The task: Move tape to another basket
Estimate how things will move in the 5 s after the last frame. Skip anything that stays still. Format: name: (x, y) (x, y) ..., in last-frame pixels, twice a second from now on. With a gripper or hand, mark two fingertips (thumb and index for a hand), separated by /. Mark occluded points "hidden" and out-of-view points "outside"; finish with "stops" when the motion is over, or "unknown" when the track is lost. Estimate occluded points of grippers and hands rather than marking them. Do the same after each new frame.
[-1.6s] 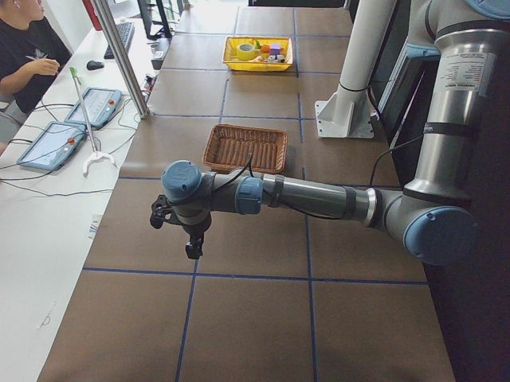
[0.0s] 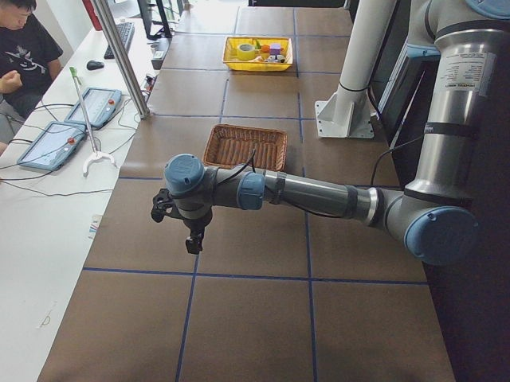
hand on the left: (16, 72)/(20, 76) (25, 80)/(28, 85) (34, 88)/(36, 93) (42, 95)/(43, 100) (44, 95)/(45, 99) stops
robot's left gripper: (200, 249)/(208, 221) (200, 248)/(208, 221) (200, 248)/(208, 220) (199, 247)/(207, 220) (198, 246)/(207, 219) (198, 244)/(206, 217) (198, 242)/(207, 215) (198, 238)/(207, 211) (189, 227)/(199, 201) (213, 156)/(216, 132) (243, 100)/(244, 77)
robot's right gripper: (254, 7)/(252, 1) (254, 10)/(251, 5) (247, 20)/(243, 14) (241, 37)/(238, 31) (242, 47)/(239, 41) (245, 49)/(242, 42) (245, 50)/(243, 44) (245, 49)/(244, 47) (243, 43)/(243, 42) (246, 44)/(246, 44) (257, 51)/(258, 52)

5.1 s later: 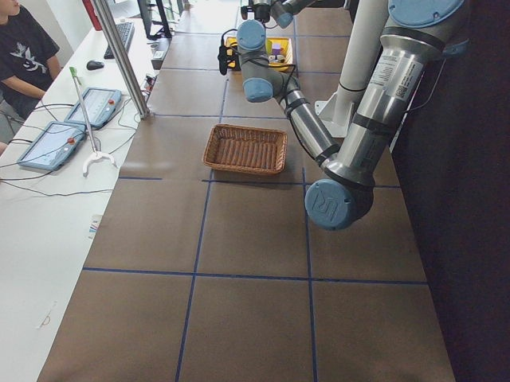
yellow tape roll: hidden hidden (295, 20) (301, 22) (303, 24) (302, 25) (299, 27) (296, 30) (293, 34) (287, 44) (270, 82)
robot's left gripper: (249, 91)/(249, 68) (265, 60)/(262, 35) (282, 40)/(279, 16) (290, 33)/(287, 9) (294, 32)/(290, 7) (296, 31)/(293, 7) (297, 31)/(294, 8) (296, 20)/(296, 16) (296, 18)/(296, 18) (284, 33)/(284, 32) (267, 74)/(267, 74)
robot's right gripper: (261, 51)/(261, 52) (281, 43)/(281, 46) (293, 35)/(294, 38) (300, 37)/(301, 41) (301, 38)/(301, 42) (301, 39)/(301, 43) (300, 41)/(301, 45) (300, 41)/(300, 45) (298, 31)/(300, 50) (286, 31)/(287, 47) (265, 34)/(268, 43)

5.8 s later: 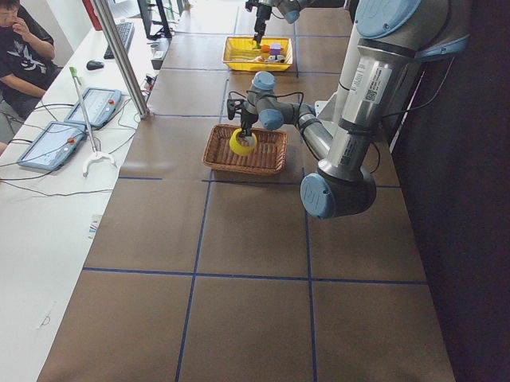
yellow tape roll: (243, 142) (243, 145) (244, 148) (246, 150) (249, 152) stops
hand on the left: (47, 91)/(48, 95) (47, 91)/(48, 95) (48, 91)/(49, 95) (43, 73)/(46, 77) (37, 48)/(42, 52) (32, 35)/(39, 40) (30, 36)/(36, 43) (25, 48)/(33, 54) (22, 55)/(32, 60) stops
hand on the right: (17, 18)/(12, 22) (47, 17)/(45, 16) (76, 15)/(77, 10) (71, 23)/(74, 22) (52, 34)/(57, 42) (42, 40)/(48, 52) (42, 39)/(49, 52) (34, 18)/(40, 21) outside outside outside
robot's left gripper: (242, 136)/(242, 135) (239, 144)/(239, 143) (241, 144)/(241, 143) (248, 144)/(248, 144) (250, 146)/(250, 145) (249, 146)/(248, 136) (236, 137)/(237, 120) (218, 169)/(226, 150) (206, 235)/(219, 211) (213, 261)/(223, 233) (222, 268)/(230, 239)
robot's right gripper: (255, 42)/(258, 44) (255, 42)/(258, 44) (255, 42)/(258, 45) (254, 43)/(257, 46) (254, 45)/(257, 47) (254, 45)/(257, 47) (248, 37)/(252, 38) (244, 14)/(246, 12) outside outside outside

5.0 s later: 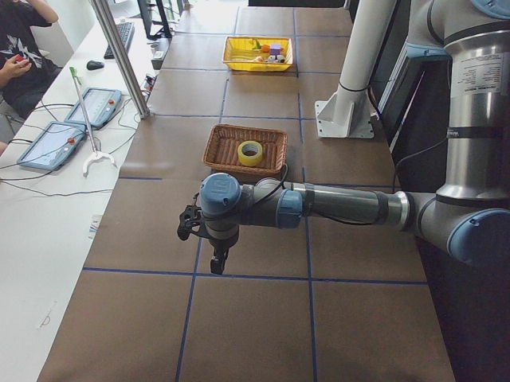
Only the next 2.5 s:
hand on the left: (19, 56)/(29, 61) (19, 56)/(29, 61) (19, 56)/(29, 61) (28, 48)/(37, 50) (37, 40)/(45, 39) (44, 33)/(52, 29)
hand on the right: outside outside (28, 3)/(32, 0) (36, 14)/(41, 13) (43, 25)/(51, 25) (49, 34)/(58, 36)
robot's left gripper: (221, 268)/(230, 239) (237, 260)/(245, 232) (243, 262)/(249, 233) (242, 260)/(246, 232) (243, 264)/(247, 236) (243, 265)/(247, 237)

